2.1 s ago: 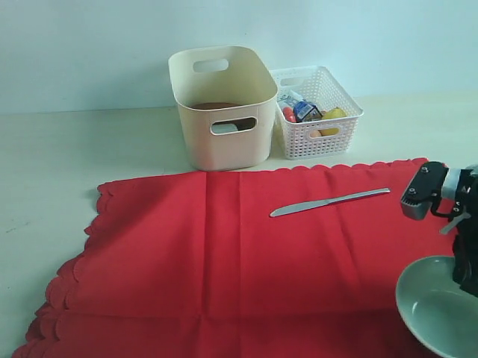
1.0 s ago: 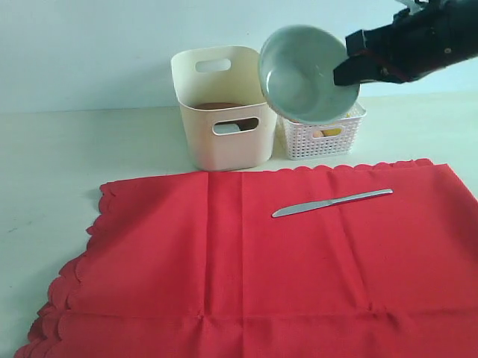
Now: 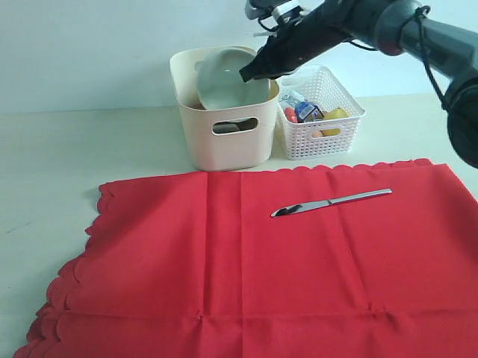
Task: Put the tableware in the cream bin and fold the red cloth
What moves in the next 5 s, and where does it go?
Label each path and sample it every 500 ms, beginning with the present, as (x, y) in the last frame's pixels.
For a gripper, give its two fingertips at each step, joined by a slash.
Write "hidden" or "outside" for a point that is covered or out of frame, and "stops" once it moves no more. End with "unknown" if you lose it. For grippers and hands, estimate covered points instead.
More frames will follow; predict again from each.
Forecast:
pale green bowl: (233, 81) (229, 89) (225, 97) stops
silver table knife: (330, 202) (330, 202) (330, 202) (330, 202) (330, 202) (330, 202) (330, 202) (330, 202) (331, 201) (323, 183) (277, 108)
robot's right gripper: (254, 74)/(255, 73) (239, 85)/(251, 76) (255, 35)/(287, 14) (296, 27)/(332, 6) (319, 100)/(349, 81) (352, 192)/(368, 165) (363, 218)/(362, 198) (358, 205)/(354, 181) (352, 212)/(349, 192) (354, 202)/(353, 196) (311, 154)/(312, 149)

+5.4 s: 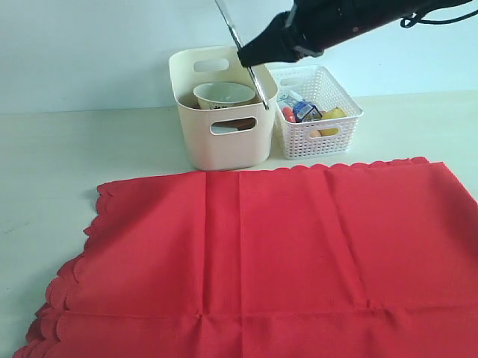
silver table knife: (240, 48) (228, 22) (226, 63) (220, 107) (222, 106) (223, 106) (225, 106) stops
robot's right gripper: (243, 61)/(247, 59) (225, 31)/(229, 31) (235, 89)/(239, 87) (227, 101)/(241, 94) (293, 78)/(298, 77) (374, 104)/(374, 103) (457, 90)/(458, 90) outside outside outside outside

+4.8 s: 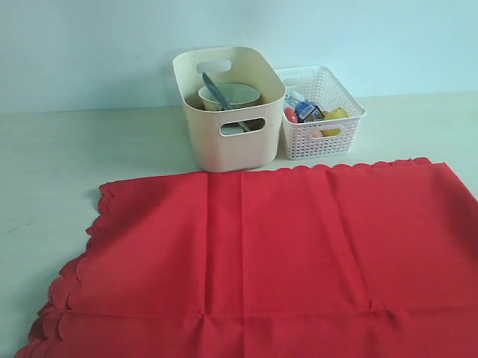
robot's left gripper: outside outside outside outside outside outside outside (55, 239)/(72, 237) (65, 289)/(109, 283) (68, 307)/(112, 300) (95, 312)/(136, 301)
robot's right gripper: outside outside outside outside outside outside outside (466, 66)/(467, 66) stops

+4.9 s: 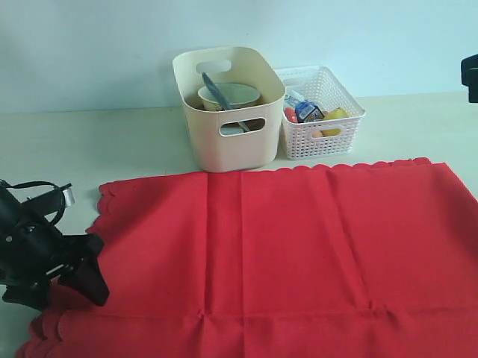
red scalloped cloth: (270, 267) (270, 267) (269, 267) (269, 267) (268, 266) (238, 268) (233, 269) (238, 270) (238, 271) (238, 269) (242, 264)
robot's left gripper: (85, 313)/(127, 303) (124, 304)/(131, 301) (126, 283)/(128, 283) (131, 276)/(133, 276) (137, 271)/(138, 271) (87, 227)/(88, 226) (80, 239)/(82, 238) (68, 279)/(95, 265) (45, 296)/(77, 284) (85, 297)/(91, 293) (98, 216)/(100, 214)
robot's right gripper: (466, 69)/(466, 69) (466, 69)/(466, 69) (460, 86)/(460, 86) (437, 137)/(437, 137) (448, 215)/(449, 215) (473, 248)/(473, 248) (458, 233)/(458, 233) (425, 236)/(426, 236) (407, 229)/(408, 229) (402, 228)/(402, 229) (401, 239)/(402, 239)

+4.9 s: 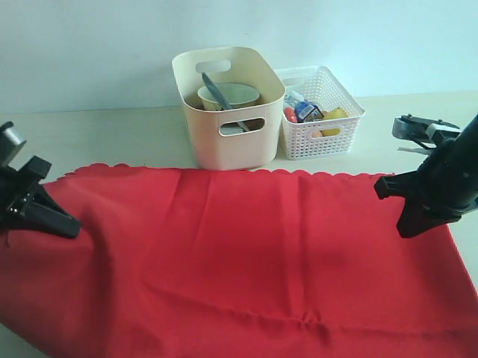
red scalloped cloth: (236, 265) (263, 260) (327, 266) (366, 264) (381, 267) (383, 271) (386, 267) (390, 262) stops
robot's left gripper: (99, 233)/(101, 232) (156, 189)/(157, 188) (298, 195)/(300, 196) (413, 208)/(415, 209) (472, 232)/(475, 232) (472, 289)/(474, 290) (473, 270)/(475, 271) (452, 251)/outside outside outside outside
robot's right gripper: (402, 232)/(402, 232) (401, 251)/(402, 251) (400, 259)/(400, 259) (400, 258)/(400, 258) (400, 259)/(400, 259) (399, 245)/(400, 245) (454, 163)/(455, 163) (444, 160)/(445, 160) (428, 135)/(428, 135) (420, 121)/(421, 121) (419, 130)/(419, 130)

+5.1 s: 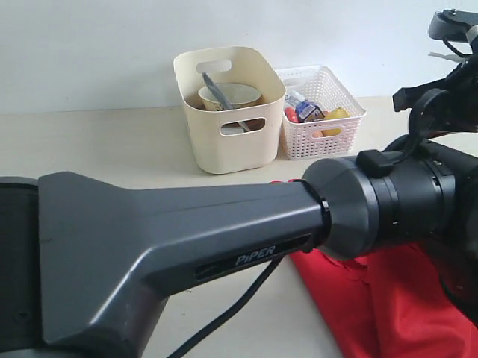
red scalloped cloth: (393, 263) (393, 263) (393, 262) (394, 261) (394, 261) (394, 261) (394, 261) (394, 261) (394, 261) (398, 259) (402, 256)
robot's left gripper: outside (474, 272)/outside (445, 284)/outside (413, 242)/(467, 324) (394, 136)/(456, 222) (251, 99)/(338, 200) (4, 66)/(106, 144) outside/(33, 103) outside/(34, 103) outside/(34, 109) outside/(34, 109)
robot's right gripper: (417, 132)/(420, 132) (366, 167)/(416, 161) (386, 225)/(434, 209) (434, 223)/outside outside outside (400, 168)/(448, 158) (362, 247)/(405, 219) (385, 290)/(409, 277) outside outside

